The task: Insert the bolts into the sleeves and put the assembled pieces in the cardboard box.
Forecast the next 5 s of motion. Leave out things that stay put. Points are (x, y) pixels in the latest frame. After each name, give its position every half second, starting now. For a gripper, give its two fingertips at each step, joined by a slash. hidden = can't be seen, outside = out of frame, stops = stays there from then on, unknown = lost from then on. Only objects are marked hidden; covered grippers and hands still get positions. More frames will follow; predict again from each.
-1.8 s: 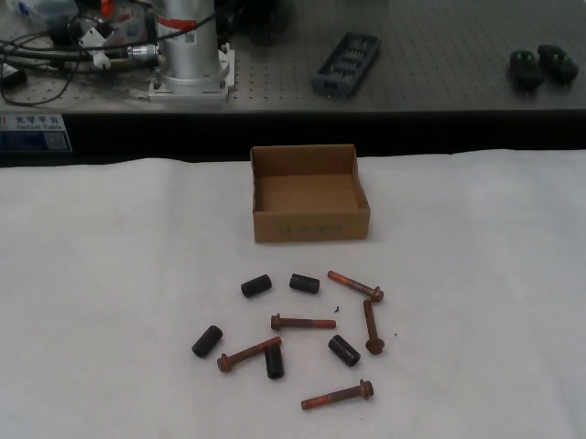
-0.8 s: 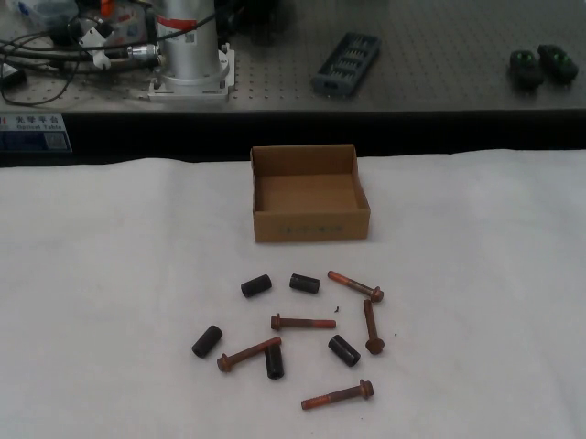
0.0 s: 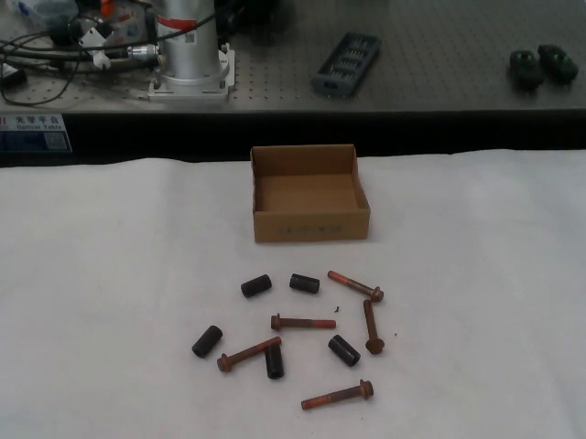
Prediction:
right gripper: outside outside outside outside (463, 304)/(476, 309) (404, 288)/(408, 283) (366, 276)/(357, 260) (338, 270)/(321, 243) (348, 284)/(342, 253) (348, 301)/(344, 272) (353, 295)/(350, 268)

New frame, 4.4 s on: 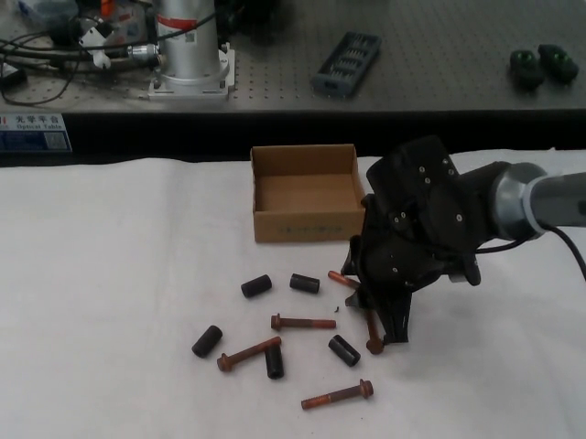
rusty flanged bolt: (357, 286) (359, 283) (360, 279) (362, 279) (361, 280) (360, 255) (387, 221) (472, 210) (529, 209) (542, 222) (555, 235)
left gripper: outside outside outside outside outside outside (57, 397)/(47, 393) (139, 365)/(115, 367) (191, 347)/(160, 349) (200, 351)/(171, 344) (208, 354)/(182, 340)
right gripper: (347, 303)/(342, 273) (352, 296)/(349, 269) (357, 290)/(355, 265) (361, 290)/(360, 268) (360, 285)/(359, 273) (358, 260)/(356, 248) (384, 224)/(381, 214) (465, 207)/(468, 202) (519, 203)/(525, 200) (531, 216)/(538, 212) (544, 230)/(550, 225)

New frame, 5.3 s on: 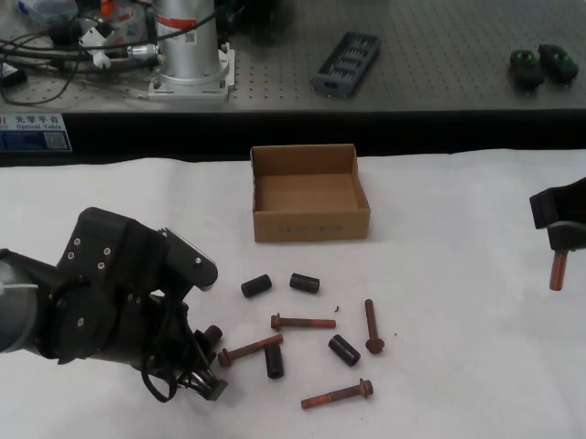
rusty flanged bolt: (563, 242) (562, 242) (562, 242) (539, 223) (471, 165) (358, 151) (286, 162) (265, 174) (262, 176) (256, 171) (254, 171)
black cylindrical sleeve: (207, 341) (208, 340) (209, 337) (211, 323) (213, 285) (221, 273) (228, 254) (230, 239) (233, 227) (236, 203) (241, 192)
left gripper: (213, 357)/(189, 337) (215, 355)/(196, 338) (215, 351)/(199, 336) (216, 337)/(202, 323) (219, 303)/(207, 289) (225, 294)/(215, 279) (232, 276)/(222, 261) (235, 262)/(224, 247) (239, 250)/(228, 235) (244, 227)/(233, 212) (248, 217)/(236, 202)
right gripper: (551, 238)/(558, 232) (550, 238)/(557, 232) (550, 238)/(557, 232) (529, 218)/(535, 214) (464, 158)/(472, 158) (354, 143)/(361, 147) (283, 153)/(290, 158) (263, 164)/(270, 169) (260, 165)/(267, 170) (255, 160)/(262, 166) (252, 160)/(259, 166)

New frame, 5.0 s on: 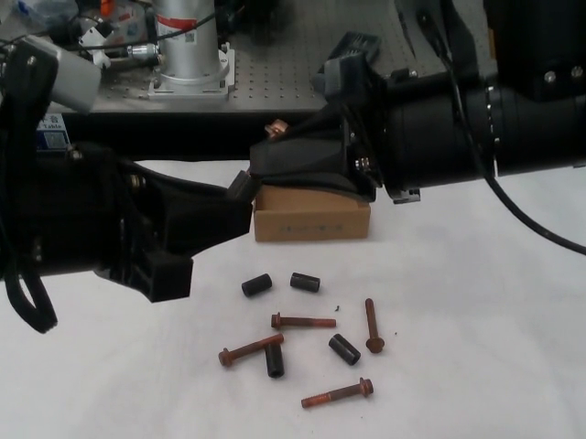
rusty flanged bolt: (254, 171) (233, 187) (238, 198) (275, 184) (303, 159) (304, 170) (309, 195) stops
black cylindrical sleeve: (241, 192) (238, 178) (246, 184) (281, 174) (308, 152) (309, 164) (311, 191) stops
left gripper: (248, 217)/(236, 202) (245, 204)/(233, 189) (251, 208)/(239, 193) (280, 198)/(270, 183) (312, 167)/(300, 157) (316, 175)/(303, 166) (319, 172)/(292, 165) (280, 134)/(257, 150) (186, 256)/(161, 256) (134, 327)/(115, 324) (112, 353)/(99, 352)
right gripper: (252, 160)/(259, 166) (242, 189)/(265, 205) (311, 220)/(339, 235) (426, 237)/(445, 240) (452, 239)/(469, 240) (456, 240)/(472, 241) (454, 236)/(471, 237) (486, 281)/(500, 281) (528, 304)/(540, 303) (527, 293)/(540, 292) (466, 299)/(483, 298)

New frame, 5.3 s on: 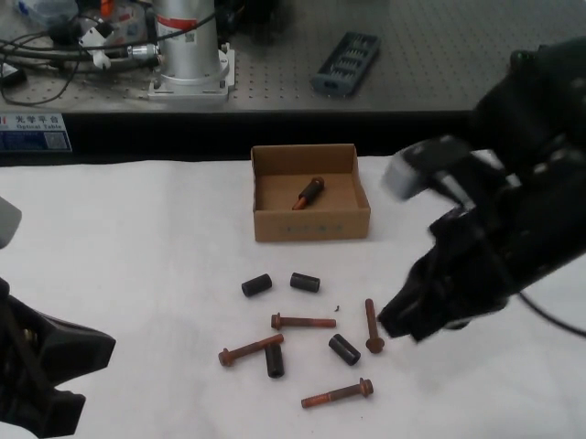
rusty flanged bolt: (339, 395) (339, 395) (339, 395) (339, 395) (339, 395) (339, 396) (340, 395) (341, 394) (344, 392) (355, 360) (376, 287)
left gripper: (112, 353)/(99, 352) (119, 318)/(106, 318) (120, 310)/(108, 310) (121, 307)/(109, 307) (122, 303)/(110, 303) (123, 301)/(111, 301) (123, 301)/(111, 301) (123, 301)/(111, 301) (123, 301)/(111, 301) (135, 297)/(123, 295) (167, 289)/(154, 281)
right gripper: (384, 326)/(408, 322) (368, 381)/(366, 348) (357, 391)/(346, 367) (357, 395)/(332, 377) (357, 390)/(327, 374) (351, 389)/(324, 372) (350, 397)/(328, 375) (352, 406)/(333, 380) (354, 404)/(340, 383) (359, 367)/(351, 355) (374, 292)/(366, 280)

